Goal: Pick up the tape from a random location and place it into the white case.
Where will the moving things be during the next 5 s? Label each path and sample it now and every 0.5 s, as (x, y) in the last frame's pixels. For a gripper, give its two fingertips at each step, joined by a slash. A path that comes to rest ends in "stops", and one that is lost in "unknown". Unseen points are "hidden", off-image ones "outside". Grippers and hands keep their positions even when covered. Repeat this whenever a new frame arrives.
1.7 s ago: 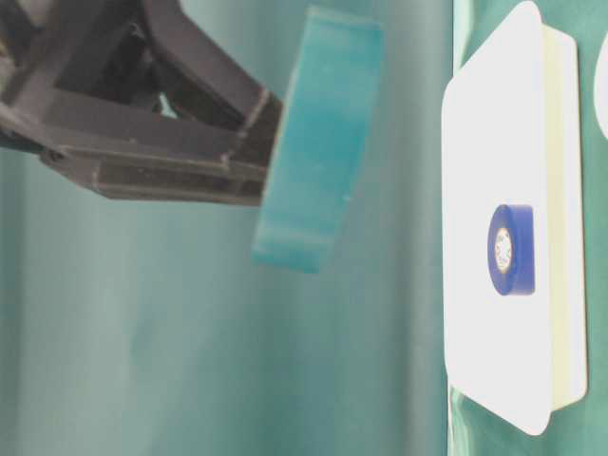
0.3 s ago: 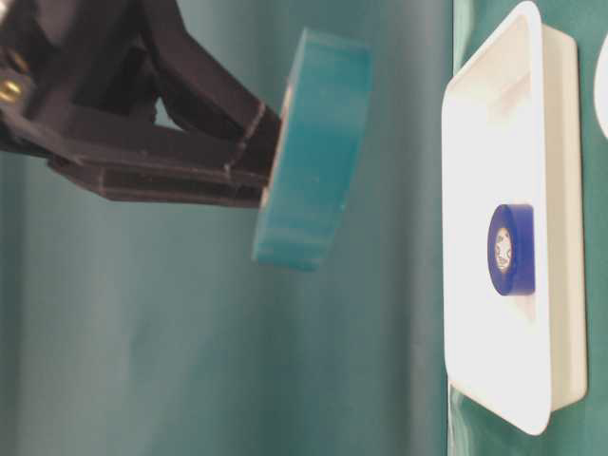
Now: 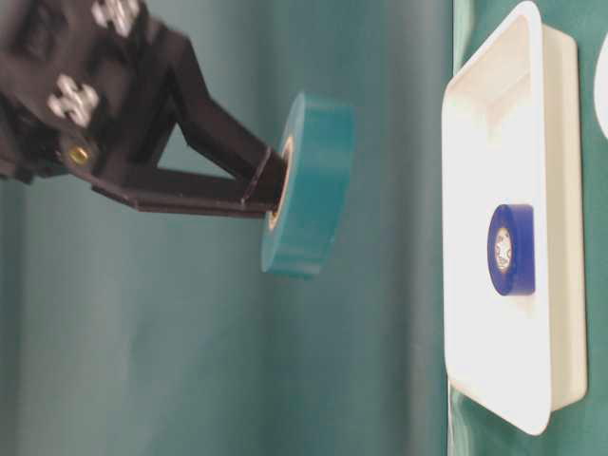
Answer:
teal tape roll: (308, 186) (304, 165) (299, 144) (335, 125) (405, 123) (483, 129) (502, 124) (517, 120) stops
robot's right gripper: (303, 205)/(295, 203) (292, 181)/(286, 170) (294, 148)/(288, 135) (314, 137)/(307, 124) (432, 140)/(421, 128) (478, 142)/(465, 130) (478, 143)/(465, 132) (476, 154)/(442, 124) (355, 122)/(335, 92) (299, 101)/(284, 72) (311, 119)/(293, 102)

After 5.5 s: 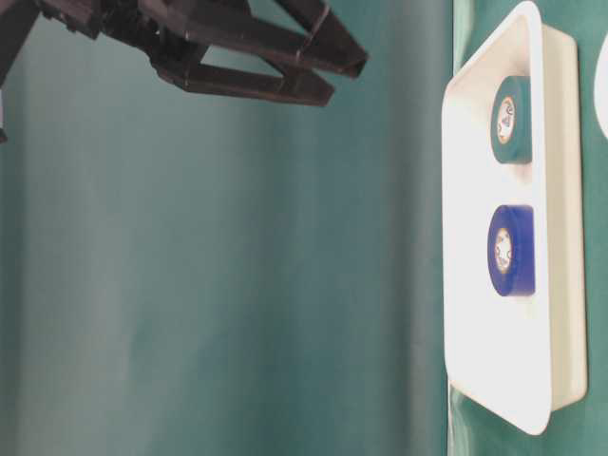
robot's left gripper: outside outside outside outside outside outside outside (313, 212)/(323, 243) outside outside outside
robot's right gripper: (359, 78)/(327, 101) (319, 28)/(295, 64) outside outside outside outside outside outside outside stops

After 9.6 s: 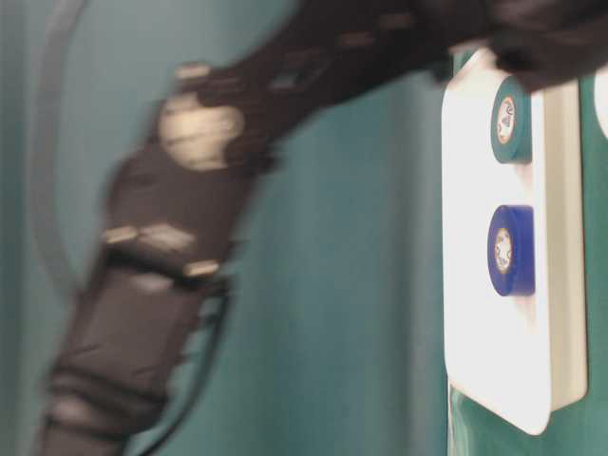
black tape roll: hidden hidden hidden hidden hidden hidden (253, 147) (255, 178) (263, 273) (261, 300) (382, 321)
robot's left gripper: outside outside outside outside outside outside (244, 145)/(241, 135) (249, 182)/(246, 173) (268, 284)/(266, 278) (261, 305)/(258, 299) (381, 329)/(384, 322)

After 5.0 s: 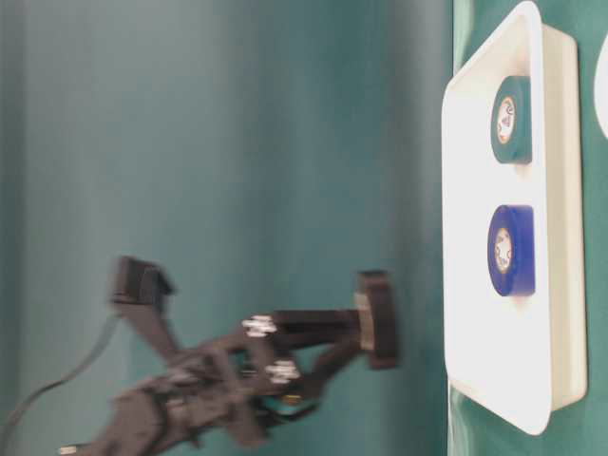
black tape roll: (378, 320) (486, 329) (510, 325) (532, 319) (541, 317) stops
robot's left gripper: (374, 327)/(376, 321) (473, 338)/(478, 331) (480, 335)/(487, 326) (471, 342)/(498, 310) (461, 339)/(487, 307) (361, 318)/(371, 287) (307, 310)/(309, 282) (301, 291)/(301, 275) (300, 284)/(299, 287) (240, 325)/(221, 343) (188, 413)/outside

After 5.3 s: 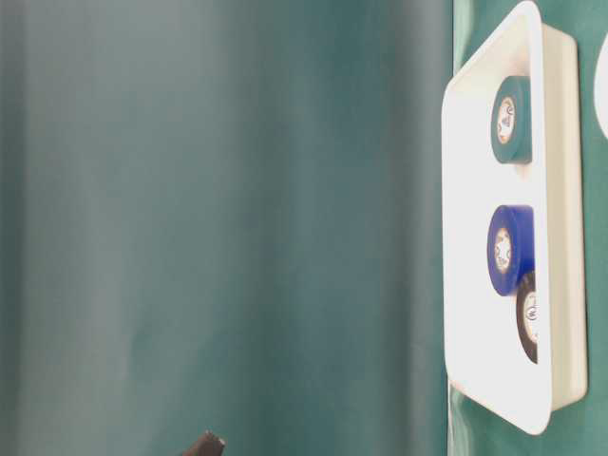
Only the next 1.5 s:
robot's left gripper: (215, 444)/outside outside outside outside

